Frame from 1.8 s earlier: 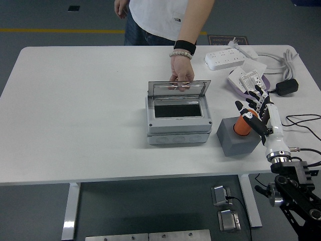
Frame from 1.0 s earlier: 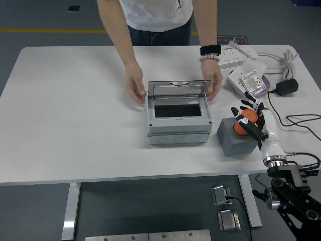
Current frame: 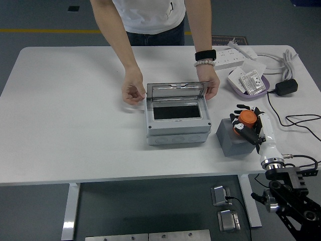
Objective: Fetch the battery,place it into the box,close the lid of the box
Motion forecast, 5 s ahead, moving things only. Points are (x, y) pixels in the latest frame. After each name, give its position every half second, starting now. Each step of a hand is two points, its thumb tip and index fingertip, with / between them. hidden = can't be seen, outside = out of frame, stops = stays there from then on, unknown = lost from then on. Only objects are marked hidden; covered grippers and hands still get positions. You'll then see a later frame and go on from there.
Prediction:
orange cylindrical battery: (244, 123) (244, 123) (245, 124) (242, 122) (241, 117) (241, 110) (231, 100) (209, 98) (189, 101) (178, 104) (177, 105)
robot hand: (231, 115)/(237, 106) (232, 115)/(238, 106) (235, 117)/(236, 112) (232, 116)/(232, 109) (230, 110)/(230, 103) (228, 102)/(228, 94) (216, 99)/(216, 90) (195, 101)/(194, 92) (176, 106)/(174, 97) (167, 110)/(164, 101) (165, 111)/(163, 102)
human hand on the left: (144, 96)/(141, 100) (97, 53)/(100, 56) (112, 20)/(116, 20) (124, 20)/(126, 22) stops
human hand on the right: (202, 89)/(206, 98) (168, 72)/(171, 83) (164, 80)/(169, 92) (163, 76)/(166, 92) stops

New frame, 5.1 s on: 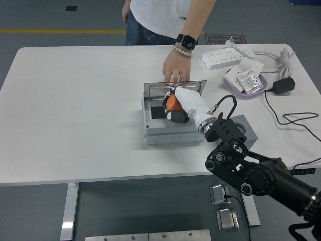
orange cylindrical battery: (177, 105) (177, 104) (175, 103) (174, 103) (174, 103) (176, 104) (177, 104) (175, 105) (171, 111) (169, 115) (169, 115)
robot hand: (166, 111)/(163, 102) (166, 110)/(163, 101) (163, 106)/(162, 97) (160, 103)/(161, 95) (159, 101)/(161, 95) (161, 102)/(163, 90) (160, 90)/(168, 82) (170, 76)/(179, 68) (180, 62)/(191, 56) (185, 54)/(196, 50) (181, 59)/(192, 56)
human hand on the left: (124, 22)/(127, 23) (124, 22)/(127, 23) (124, 22)/(127, 23) (122, 24)/(123, 27) (92, 36)/(97, 41) (117, 74)/(121, 81) (145, 93)/(150, 103) (163, 97)/(164, 109) (158, 103)/(159, 113) (103, 78)/(104, 84) (114, 46)/(115, 51)

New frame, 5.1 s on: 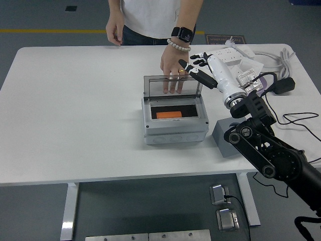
transparent hinged lid: (174, 86) (174, 87) (175, 90) (175, 93) (175, 93) (174, 94) (174, 97) (174, 106) (174, 108) (174, 108) (172, 106)
robot hand: (180, 61)/(191, 58) (172, 71)/(183, 67) (169, 81)/(180, 75) (171, 90)/(184, 84) (171, 90)/(187, 84) (171, 93)/(186, 86) (174, 100)/(188, 93) (177, 105)/(189, 100) (198, 86)/(208, 84) (271, 48)/(264, 55) (311, 44)/(284, 48)
human hand on the left: (120, 40)/(120, 44) (128, 27)/(127, 31) (131, 18)/(133, 21) (129, 21)/(131, 23) (129, 21)/(131, 23) (128, 21)/(130, 23) (128, 22)/(130, 24) (128, 23)/(130, 25) (120, 29)/(122, 32) (100, 52)/(104, 59) (147, 85)/(138, 108)
human hand on the right: (162, 70)/(166, 92) (164, 72)/(165, 92) (164, 73)/(166, 89) (164, 69)/(166, 84) (164, 70)/(165, 85) (165, 71)/(166, 85) (164, 75)/(166, 94) (164, 75)/(166, 95) (165, 78)/(167, 95) (194, 93)/(207, 107) (188, 90)/(200, 99)

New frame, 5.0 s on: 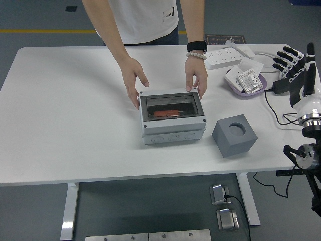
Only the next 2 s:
robot hand: (311, 44)/(284, 48) (318, 44)/(290, 47) (316, 42)/(288, 45) (315, 44)/(288, 47) (316, 46)/(290, 49)

